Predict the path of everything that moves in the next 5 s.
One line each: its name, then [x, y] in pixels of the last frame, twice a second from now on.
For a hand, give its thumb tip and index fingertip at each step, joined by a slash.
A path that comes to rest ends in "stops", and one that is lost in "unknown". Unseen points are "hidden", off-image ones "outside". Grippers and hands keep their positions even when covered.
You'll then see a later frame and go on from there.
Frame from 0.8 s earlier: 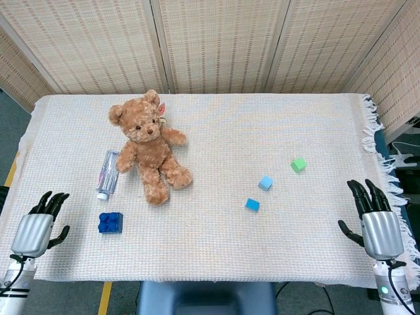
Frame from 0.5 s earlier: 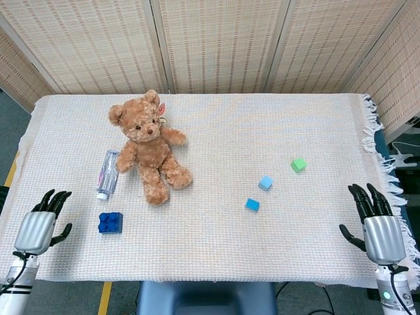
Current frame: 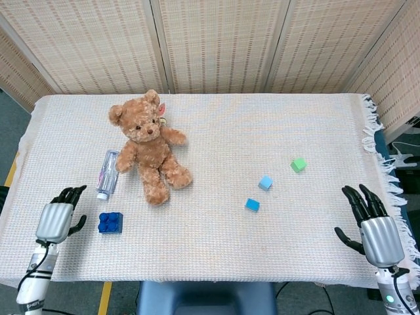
left robot hand: [85, 216]/[86, 186] [99, 191]/[93, 162] [115, 176]/[104, 147] [126, 175]/[115, 148] [130, 174]/[121, 151] [127, 171]/[120, 155] [127, 174]/[120, 161] [127, 174]/[121, 161] [129, 173]/[123, 159] [129, 175]/[124, 162] [125, 177]/[121, 156]
right robot hand: [336, 228]/[343, 189] [334, 230]/[339, 189] [332, 230]/[337, 189] [332, 230]/[337, 188] [332, 229]/[337, 187] [330, 229]/[335, 188] [327, 230]/[331, 191] stops

